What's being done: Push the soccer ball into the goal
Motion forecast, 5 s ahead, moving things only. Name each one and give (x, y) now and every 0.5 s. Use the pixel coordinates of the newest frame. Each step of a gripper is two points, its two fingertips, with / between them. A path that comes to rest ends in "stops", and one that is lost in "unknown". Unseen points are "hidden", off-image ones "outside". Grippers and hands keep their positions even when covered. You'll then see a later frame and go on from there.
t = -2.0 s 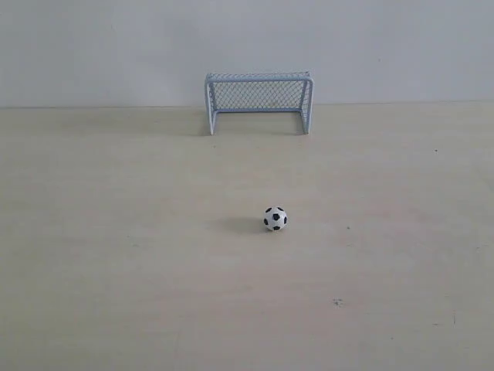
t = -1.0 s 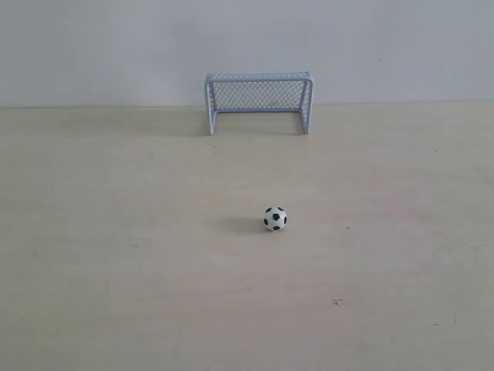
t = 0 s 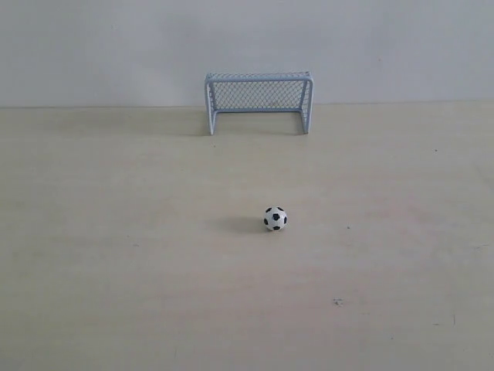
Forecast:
black and white soccer ball: (275, 219) (275, 219) (275, 219) hidden (254, 135) (244, 149) (237, 194) (222, 257) (196, 355) hidden hidden
black robot gripper: outside (340, 210)/(320, 178) (324, 282)/(301, 250) (312, 298)/(288, 265) (301, 182)/(297, 158) (332, 224)/(327, 166) (332, 289)/(330, 206) (374, 246)/(350, 164) (380, 322)/(350, 214) (491, 292)/(455, 188) outside

